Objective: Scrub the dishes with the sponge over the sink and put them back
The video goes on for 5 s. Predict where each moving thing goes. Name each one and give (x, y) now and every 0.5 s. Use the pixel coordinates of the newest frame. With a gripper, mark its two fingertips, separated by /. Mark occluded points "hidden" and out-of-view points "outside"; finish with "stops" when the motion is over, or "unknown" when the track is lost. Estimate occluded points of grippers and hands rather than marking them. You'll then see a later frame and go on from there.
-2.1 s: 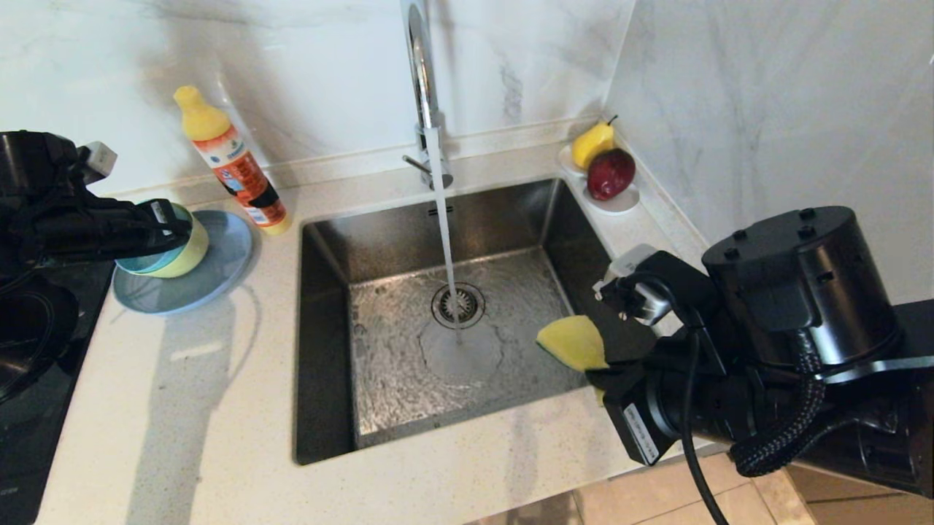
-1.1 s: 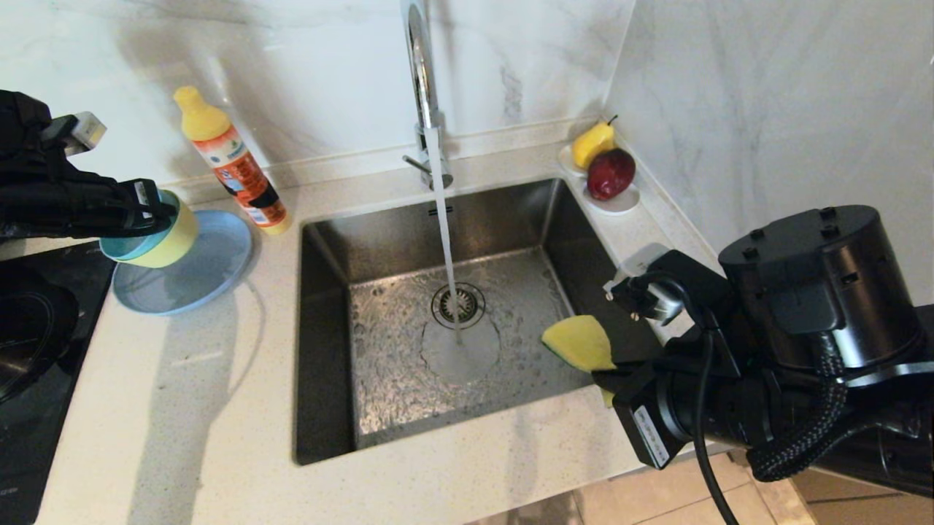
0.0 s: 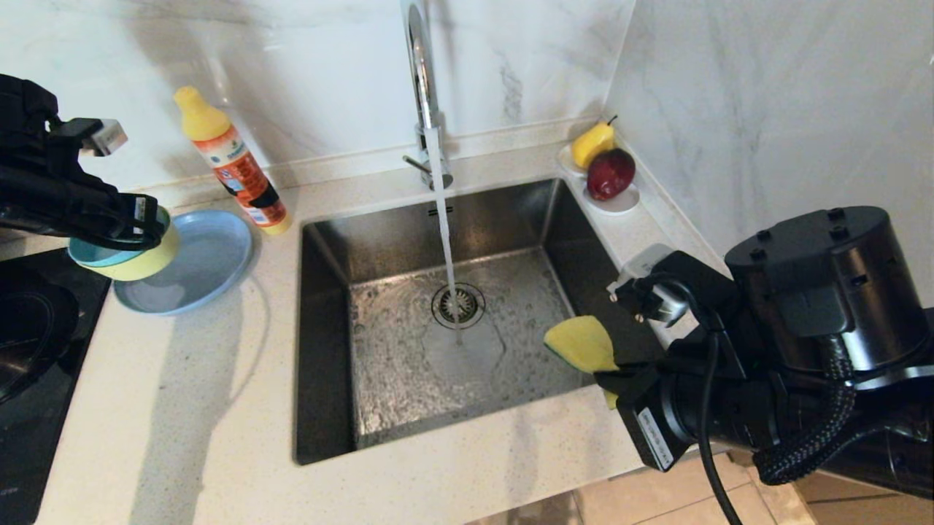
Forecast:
blue bowl: (121, 238) (132, 251) (120, 235) (105, 223) (93, 314) (91, 382) (99, 394) (111, 406) (124, 413) stops
yellow bowl: (127, 245) (157, 261) (158, 266) stops
yellow and green sponge: (590, 359) (591, 359) (592, 357) (593, 354) (598, 351) stops
robot's left gripper: (159, 230)/(160, 230) (165, 236)/(166, 236) (158, 208)/(159, 209) (142, 208)/(144, 208) (125, 315)/(126, 314) (132, 372)/(133, 372) (139, 395)/(140, 395) (139, 400)/(158, 400) (110, 377)/(175, 376) (34, 358)/(128, 346) (3, 403)/(107, 380)
robot's right gripper: (594, 383)/(596, 382) (595, 383)/(597, 381) (596, 382)/(598, 380) (598, 379)/(599, 378) (604, 374)/(605, 372) stops

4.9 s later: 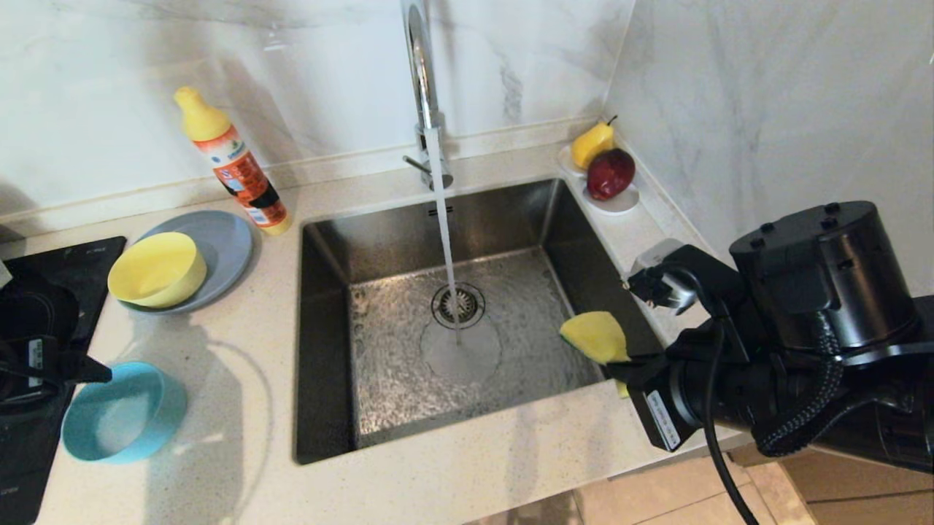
blue bowl: (124, 413) (124, 413) (124, 413) (124, 413) (122, 413) (119, 401) (118, 366) (218, 335) (318, 305) (402, 280) (422, 280)
yellow and green sponge: (601, 351) (601, 354) (603, 354) (606, 352) (608, 350) (612, 349) (617, 349) (621, 349) (626, 349) stops
robot's left gripper: (3, 396)/(107, 374) (16, 437)/(117, 403) (22, 460)/(119, 420) (31, 469)/(126, 424) (62, 457)/(100, 439) (80, 438)/(83, 437) (91, 398)/(92, 397) (205, 322)/(207, 321) (326, 306)/(327, 305) (375, 303)/(377, 302) (401, 296)/(403, 295)
robot's right gripper: (607, 374)/(608, 373) (607, 376)/(609, 375) (609, 376)/(610, 374) (612, 374)/(613, 373) (614, 374)/(615, 373) (617, 371)/(618, 370) (621, 371)/(623, 370) (628, 362)/(630, 361) (631, 367)/(633, 366) stops

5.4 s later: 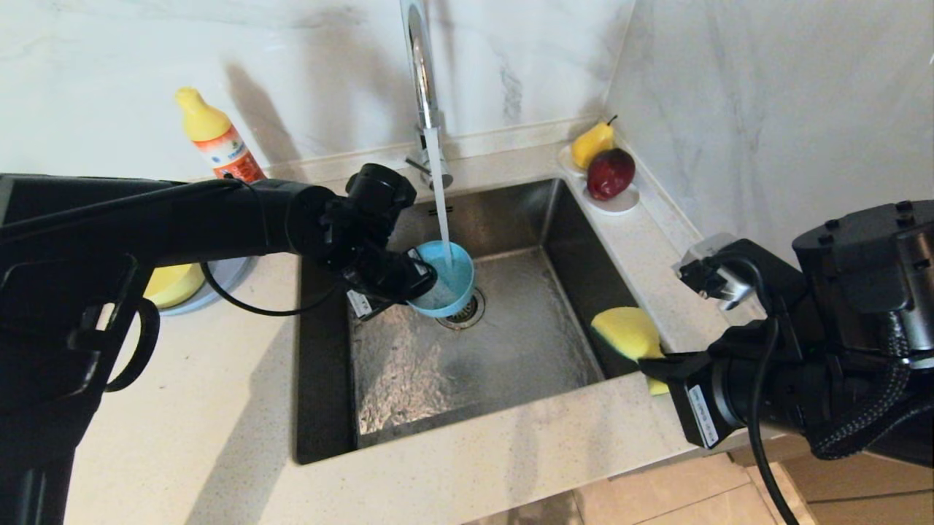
blue bowl: (438, 280) (434, 284) (426, 275) (402, 238) (372, 187) (352, 149) (337, 121) (315, 83) (316, 103) (359, 180) (403, 219)
robot's left gripper: (409, 300)/(410, 300) (405, 308)/(407, 307) (395, 299)/(396, 298) (366, 254)/(367, 253) (336, 202)/(338, 201) (314, 156)/(316, 156) (299, 121)/(301, 121) (280, 92)/(282, 92) (269, 88)/(271, 88) (319, 183)/(321, 184) (375, 211)/(377, 211)
robot's right gripper: (639, 370)/(640, 369) (642, 366)/(644, 365) (643, 366)/(644, 365) (649, 366)/(650, 365) (648, 367)/(650, 366) (644, 373)/(645, 372) (640, 376)/(642, 375) (641, 374)/(643, 373) (639, 373)/(640, 372) (636, 375)/(638, 373) (669, 375)/(669, 374)

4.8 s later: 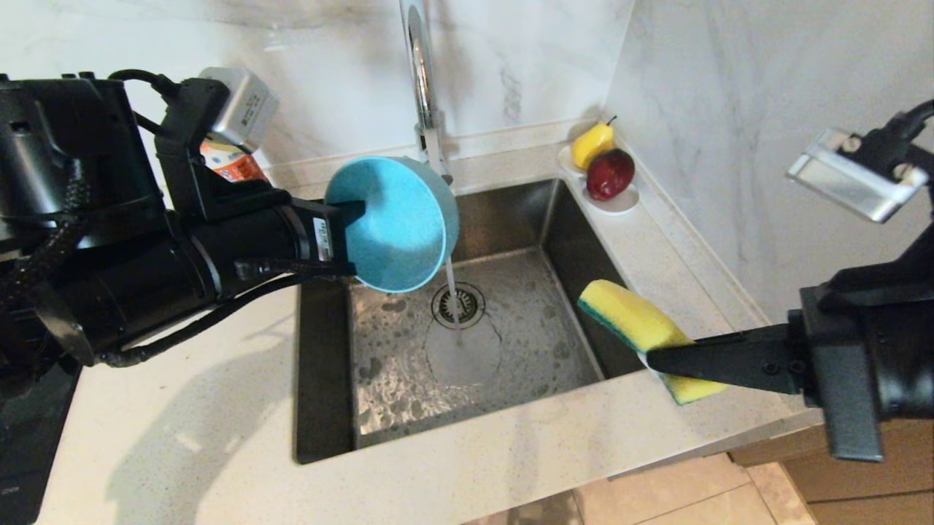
blue bowl: (391, 225) (420, 211) (448, 198) (474, 188) (481, 194) (477, 201) (476, 207) (476, 209) (477, 214) (486, 233) (494, 252)
yellow and green sponge: (651, 343) (616, 328) (581, 314) (546, 302) (519, 293) (525, 258) (535, 238) (527, 230) (516, 218) (512, 228) (508, 237)
robot's left gripper: (355, 205)/(356, 206) (396, 206)/(398, 206) (412, 192)/(414, 192) (423, 185)/(425, 185) (431, 190)/(434, 190) (429, 200)/(431, 200) (426, 199)/(428, 199) (425, 198)/(427, 198) (432, 214)/(434, 214) (454, 240)/(457, 240) (455, 232)/(458, 232)
robot's right gripper: (649, 373)/(650, 372) (701, 343)/(701, 343) (632, 333)/(632, 333) (534, 331)/(536, 331) (505, 321)/(507, 321) (516, 270)/(518, 271) (529, 256)/(530, 258) (515, 238)/(516, 239) (500, 224)/(502, 225) (508, 176)/(509, 178) (491, 219)/(492, 220)

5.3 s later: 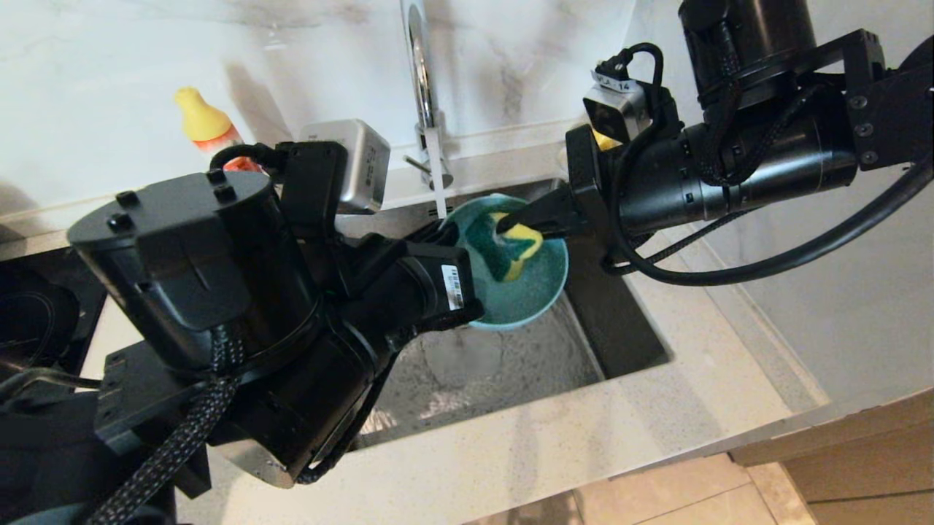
blue bowl: (499, 262) (473, 245) (475, 231) (476, 227) (479, 228) (490, 238) (497, 240) (495, 237) (488, 224) stops
yellow and green sponge: (506, 242) (511, 242) (504, 248) (503, 247) (503, 245) (498, 244) (515, 225) (526, 207) (529, 213) (510, 237) (491, 238)
robot's left gripper: (447, 229)/(449, 229) (426, 216)/(428, 216) (423, 200)/(425, 200) (424, 197)/(426, 197) (427, 195)/(430, 195) (439, 204)/(441, 204) (442, 209)/(444, 209) (439, 208)/(440, 208) (430, 194)/(432, 194) stops
robot's right gripper: (490, 232)/(491, 233) (497, 247)/(498, 248) (489, 263)/(490, 264) (497, 251)/(498, 251) (490, 257)/(491, 257) (476, 253)/(477, 254) (497, 225)/(498, 226) (513, 203)/(514, 204) (523, 225)/(525, 226) (504, 252)/(506, 253) (467, 262)/(469, 263)

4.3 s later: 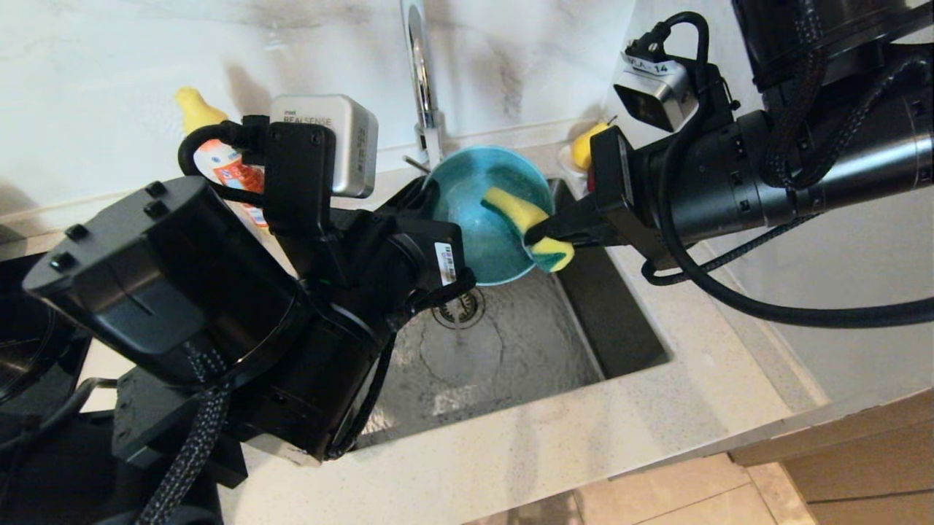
blue bowl: (486, 216) (486, 216) (486, 223) (485, 227) (482, 223) (480, 211) (473, 219) (461, 234) (432, 303) (410, 302) (409, 282)
yellow and green sponge: (527, 229) (491, 245) (494, 227) (504, 208) (517, 203) (521, 220) (536, 201) (599, 142) (677, 130) (683, 159) (681, 184)
robot's left gripper: (428, 187)/(429, 188) (429, 186)/(430, 187) (430, 192)/(432, 192) (429, 202)/(430, 202) (423, 193)/(424, 194) (420, 182)/(422, 182) (418, 191)/(419, 191) (409, 210)/(410, 210) (386, 283)/(387, 283) (360, 297)/(361, 297) (359, 275)/(360, 275)
robot's right gripper: (518, 245)/(519, 246) (475, 257)/(477, 258) (467, 243)/(469, 244) (489, 206)/(491, 207) (520, 204)/(522, 205) (509, 234)/(511, 235) (522, 211)/(523, 213) (586, 144)/(588, 146) (665, 136)/(666, 138) (680, 159)/(681, 161) (674, 203)/(675, 205)

